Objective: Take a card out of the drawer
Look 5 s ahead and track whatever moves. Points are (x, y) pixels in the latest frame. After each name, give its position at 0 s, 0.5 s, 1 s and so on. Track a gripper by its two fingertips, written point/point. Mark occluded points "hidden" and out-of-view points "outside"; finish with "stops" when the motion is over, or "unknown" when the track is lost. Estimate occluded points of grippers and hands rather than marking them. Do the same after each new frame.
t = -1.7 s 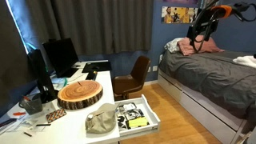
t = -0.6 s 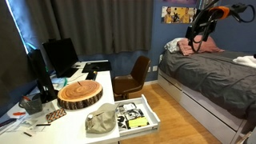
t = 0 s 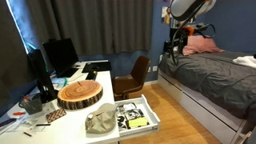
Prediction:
gripper: (180, 53)/(169, 57) (163, 60)/(151, 64) (154, 66)/(142, 71) (154, 65)/(142, 70) (149, 77)/(137, 81) (143, 89)/(133, 93) (140, 95)/(130, 98) (138, 96)/(129, 99) (137, 97)/(128, 100) (133, 98)/(124, 102) (130, 101)/(121, 104)

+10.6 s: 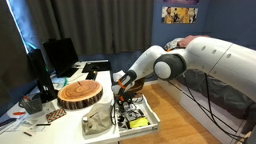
small white card: (125, 108) (125, 108) (124, 107) (124, 106) (122, 103) (119, 98) (114, 91) hidden hidden hidden hidden
gripper: (129, 107)/(124, 108) (127, 107)/(126, 107) (126, 106)/(125, 106) (123, 102)/(123, 103) (121, 100)/(120, 100) (117, 93)/(117, 93) (112, 84)/(111, 84) (111, 83)/(111, 83) (109, 84)/(109, 84) (108, 85)/(108, 85) (107, 87)/(107, 87)

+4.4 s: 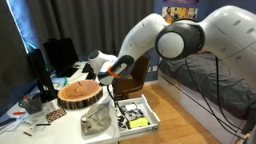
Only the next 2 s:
gripper: (108, 84)/(108, 84) (108, 87)/(108, 87) (104, 89)/(104, 89) (103, 84)/(101, 88) (99, 76)/(92, 83)

